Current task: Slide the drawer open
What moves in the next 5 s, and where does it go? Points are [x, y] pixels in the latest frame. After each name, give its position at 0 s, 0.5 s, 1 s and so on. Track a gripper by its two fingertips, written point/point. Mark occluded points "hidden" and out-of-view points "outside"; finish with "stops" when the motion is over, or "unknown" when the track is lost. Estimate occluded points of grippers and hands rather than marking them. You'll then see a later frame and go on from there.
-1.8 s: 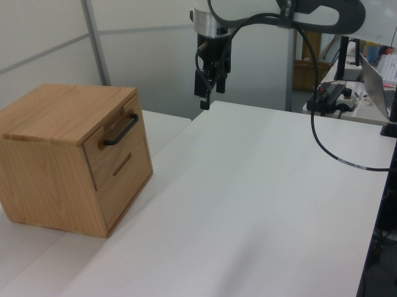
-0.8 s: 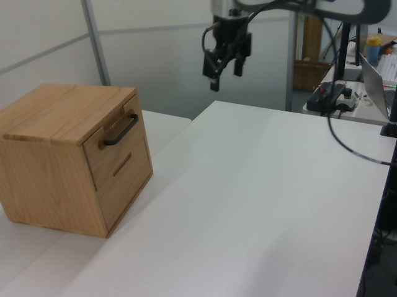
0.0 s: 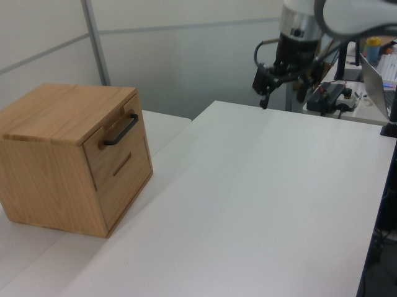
wooden drawer with black handle: [76, 137] [76, 137] [76, 137] [76, 137] [76, 137] [76, 137] [76, 137] [84, 138] [100, 140] [125, 143] [149, 146]
gripper: [298, 101]/[264, 107] [263, 131]/[230, 122] [217, 145]/[191, 126] [165, 139]/[143, 117] [140, 140]/[120, 119] [131, 134]/[122, 126] [128, 132]/[124, 128] [134, 133]/[130, 130] [155, 135]/[150, 133] [181, 139]/[175, 138] [209, 141]/[204, 141]

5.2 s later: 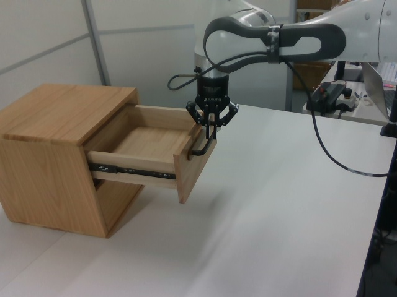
gripper: [215, 138]/[209, 138] [219, 131]/[216, 131] [225, 114]/[208, 117] [240, 98]/[219, 111] [249, 95]/[236, 113] [249, 97]/[236, 114] [245, 100]/[233, 117] [244, 103]/[229, 120] stops

